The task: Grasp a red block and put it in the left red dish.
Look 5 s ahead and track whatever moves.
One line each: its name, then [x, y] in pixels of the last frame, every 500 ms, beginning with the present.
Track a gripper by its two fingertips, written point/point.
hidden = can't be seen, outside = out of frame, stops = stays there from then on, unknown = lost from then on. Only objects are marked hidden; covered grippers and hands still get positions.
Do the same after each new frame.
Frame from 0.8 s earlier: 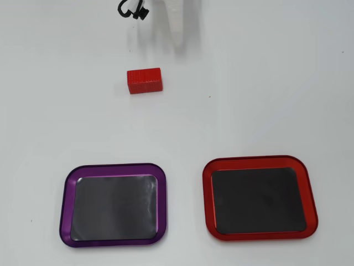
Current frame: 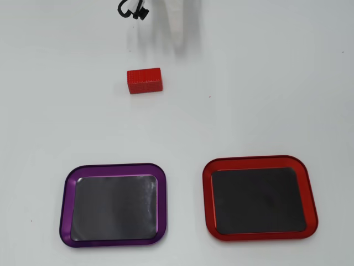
red block: [145, 81] [145, 81] [145, 81] [145, 81] [145, 81] [145, 81] [144, 78] [158, 82] [197, 104] [237, 126] [261, 166]
white robot gripper: [178, 47]/[176, 43] [168, 16]/[168, 11] [177, 70]/[173, 50] [165, 82]/[162, 58] [153, 93]/[151, 66] [148, 102]/[145, 70] [146, 99]/[144, 71] [161, 96]/[158, 79] [202, 117]/[196, 102] [242, 138]/[234, 124] [268, 177]/[258, 162]

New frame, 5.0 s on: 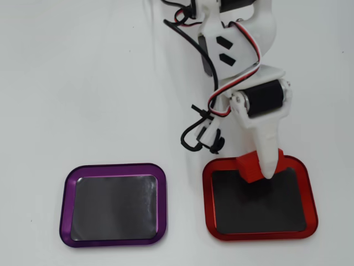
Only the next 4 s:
red block: [261, 166] [273, 201] [277, 215] stops
white robot gripper: [268, 177]/[258, 162] [274, 188]/[259, 171] [285, 155]/[255, 136] outside outside [180, 50]/[178, 35] [180, 52]/[178, 39] [181, 50]/[180, 42] [182, 45]/[180, 42]

